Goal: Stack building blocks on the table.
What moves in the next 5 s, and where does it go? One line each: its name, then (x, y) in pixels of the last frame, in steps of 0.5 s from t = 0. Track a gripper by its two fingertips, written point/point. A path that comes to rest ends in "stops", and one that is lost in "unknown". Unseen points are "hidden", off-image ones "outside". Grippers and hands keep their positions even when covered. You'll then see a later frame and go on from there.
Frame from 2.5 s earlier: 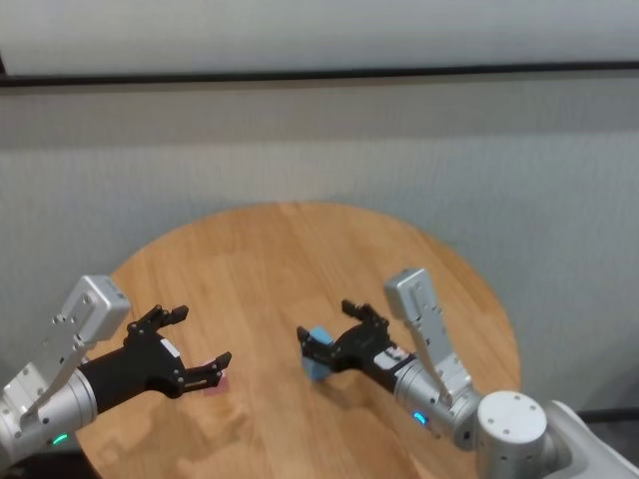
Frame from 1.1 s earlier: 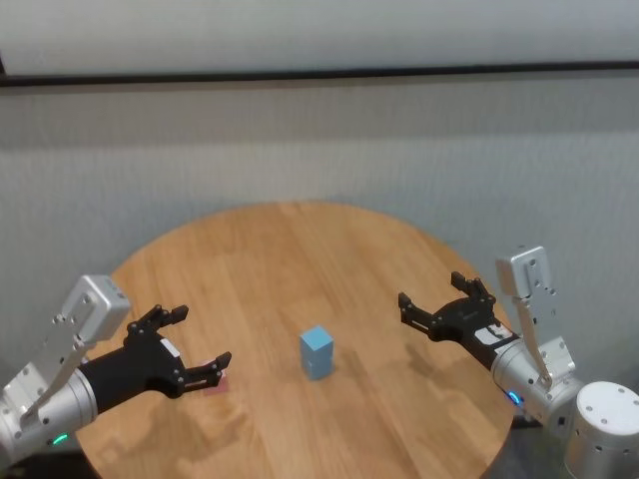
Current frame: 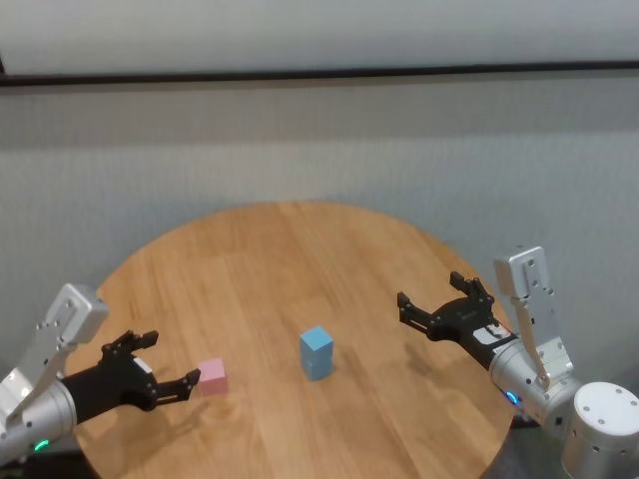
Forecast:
pink cube: (213, 376) (213, 376) (213, 376) (213, 376) (213, 376) (213, 376) (212, 376) (211, 375) (211, 374) (209, 373) (205, 346)
robot's left gripper: (159, 327)/(199, 363) (174, 327)/(213, 362) (185, 336)/(222, 372) (191, 342)/(227, 378) (196, 343)/(232, 379) (200, 344)/(236, 380) (203, 346)/(238, 381) (206, 348)/(236, 377) (209, 350)/(230, 371) (207, 346)/(227, 365) (201, 316)/(221, 335)

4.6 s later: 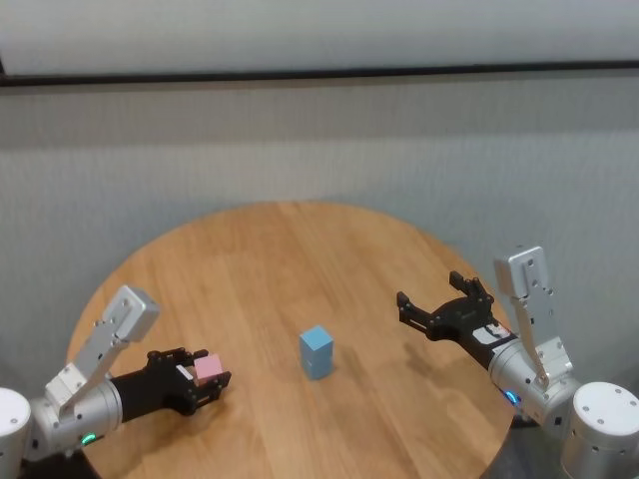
pink cube: (209, 372) (204, 340) (204, 312) (219, 307) (237, 308) (251, 304) (269, 300) (293, 306) (315, 312) (321, 324) (318, 310)
robot's left gripper: (206, 343)/(225, 361) (200, 309)/(220, 328) (203, 287)/(224, 307) (218, 283)/(239, 304) (235, 283)/(256, 304) (250, 280)/(271, 301) (267, 278)/(290, 297) (293, 280)/(315, 301) (312, 291)/(334, 312) (320, 299)/(342, 319) (316, 290)/(338, 309)

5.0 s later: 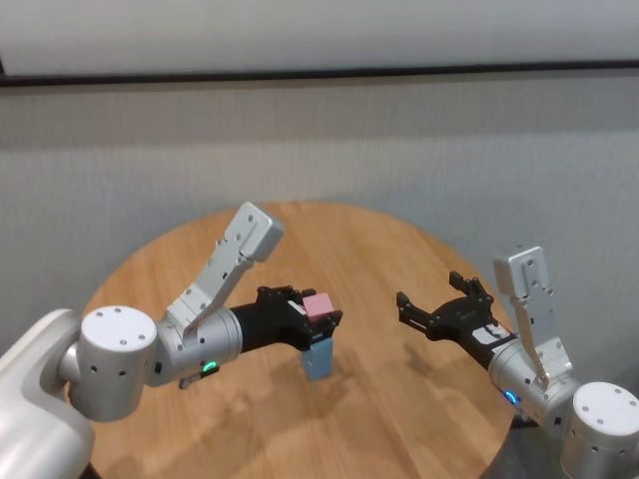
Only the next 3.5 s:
pink cube: (318, 310) (316, 313) (315, 317) (314, 322) stops
robot's left gripper: (316, 290)/(338, 309) (313, 290)/(335, 308) (314, 295)/(336, 313) (313, 300)/(335, 318) (312, 303)/(334, 320) (313, 302)/(336, 320) (307, 292)/(339, 316) (282, 251)/(325, 282)

